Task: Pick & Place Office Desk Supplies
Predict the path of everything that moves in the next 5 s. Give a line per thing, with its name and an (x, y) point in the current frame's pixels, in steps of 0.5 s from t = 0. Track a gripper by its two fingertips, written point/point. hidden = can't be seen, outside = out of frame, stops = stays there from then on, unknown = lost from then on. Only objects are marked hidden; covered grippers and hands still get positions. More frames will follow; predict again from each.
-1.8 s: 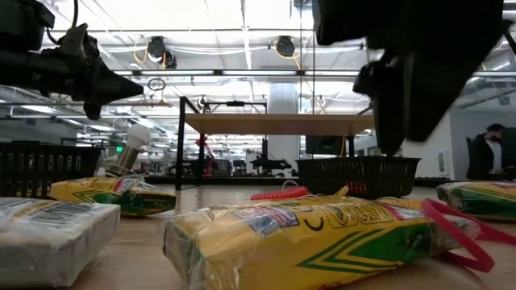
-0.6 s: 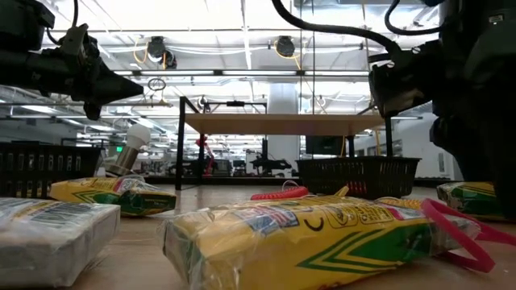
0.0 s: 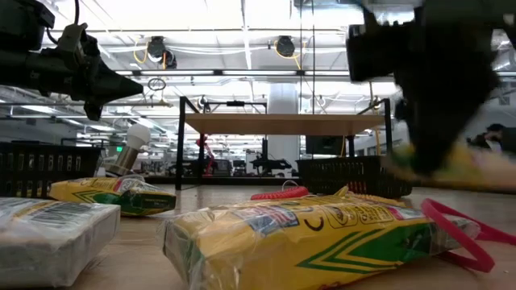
robot's right gripper: (407, 140)/(406, 144) outside outside outside outside outside outside outside outside outside outside

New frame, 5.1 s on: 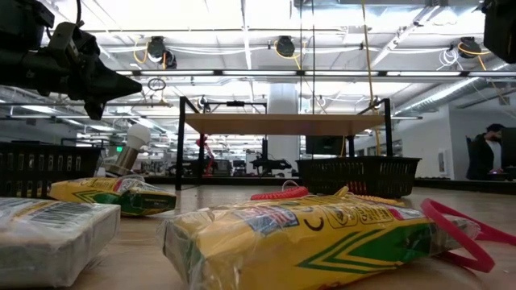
robot's left gripper: (142, 88)/(142, 87) (142, 89)/(142, 89) (142, 91)/(142, 90) (143, 92)/(143, 92) (139, 80)/(138, 79) (141, 89)/(141, 88) (143, 78)/(143, 78) (143, 87)/(143, 87) (198, 59)/(198, 58) (252, 118)/(247, 109) (283, 164)/(265, 155)
robot's right gripper: outside outside outside outside outside (405, 22)/(405, 23) (399, 49)/(399, 49) (400, 39)/(400, 39) (400, 37)/(400, 37) (397, 40)/(397, 41) (394, 43)/(394, 43)

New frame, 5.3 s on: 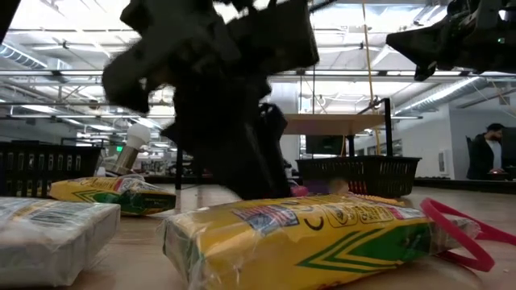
yellow cord: (335, 190) (314, 177) (321, 180) (305, 191) (305, 191) (302, 190) (279, 160) (217, 61) (163, 45) (109, 29) (85, 67)
purple coil keychain: (302, 193) (306, 187) (311, 183) (306, 193) (306, 193) (306, 193) (287, 180) (214, 135) (203, 164) (192, 193) (192, 193)
robot's left gripper: (290, 203)/(273, 211) (286, 208)/(279, 212) (294, 141)/(291, 140) (292, 150)/(287, 154) (288, 177)/(280, 184) (287, 185)/(281, 191) (279, 134)/(279, 134) (244, 2)/(244, 2) (225, 21)/(225, 21) (147, 7)/(147, 7) (71, 62)/(71, 62)

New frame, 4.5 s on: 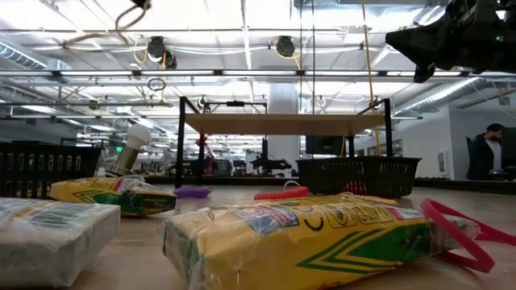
yellow cord: (109, 29) (85, 67) (61, 106) (47, 129) hidden hidden hidden hidden hidden hidden hidden
robot's left gripper: (147, 7)/(147, 7) (71, 62)/(71, 62) (55, 124)/(55, 124) (63, 124)/(55, 123) (103, 84)/(77, 76) outside outside (138, 51)/(137, 50) (121, 53)/(121, 53) (123, 71)/(123, 71) (125, 86)/(124, 85)
robot's right gripper: (391, 43)/(391, 44) (391, 44)/(391, 44) (389, 47)/(389, 47) (389, 47)/(389, 47) (390, 47)/(389, 47) (389, 51)/(388, 51) (386, 52)/(386, 52) (385, 55)/(385, 55) stops

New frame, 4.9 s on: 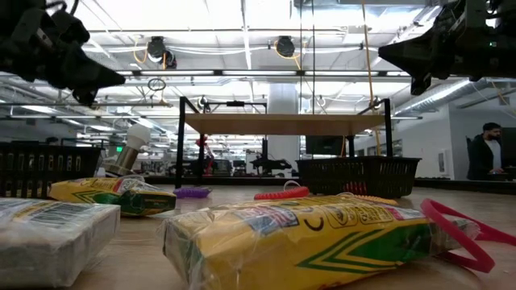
red coil keychain: (283, 193) (283, 193) (283, 193) (283, 193) (283, 193) (283, 193) (283, 193) (287, 193) (293, 193) (283, 158) hidden
robot's left gripper: (125, 81)/(124, 80) (128, 86)/(127, 85) (132, 81)/(132, 80) (132, 77)/(132, 77) (135, 65)/(135, 64) (135, 71)/(135, 71) stops
robot's right gripper: (386, 56)/(386, 57) (370, 38)/(370, 38) (324, 6)/(323, 15) (283, 17)/(285, 28) (297, 80)/(293, 83) (294, 137)/(285, 134) (285, 145)/(278, 143) (291, 165)/(285, 162) (296, 176)/(293, 174) (286, 137)/(286, 137) outside

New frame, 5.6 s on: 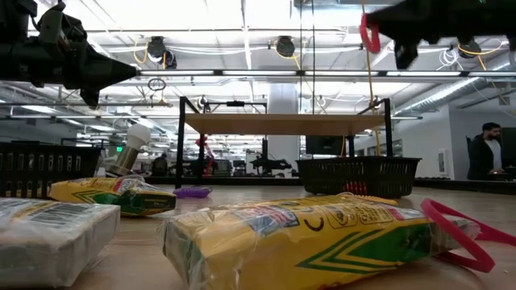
red coil keychain: (370, 33) (375, 38) (355, 29) (352, 115) hidden hidden hidden hidden hidden hidden hidden
robot's right gripper: (377, 10)/(376, 11) (390, 30)/(390, 31) (352, 13)/(352, 14) (344, 101)/(345, 101) (349, 145)/(349, 145) (346, 136)/(348, 135) (331, 12)/(331, 14) (372, 18)/(372, 18) (387, 36)/(387, 36) (383, 52)/(383, 53) (368, 73)/(366, 77)

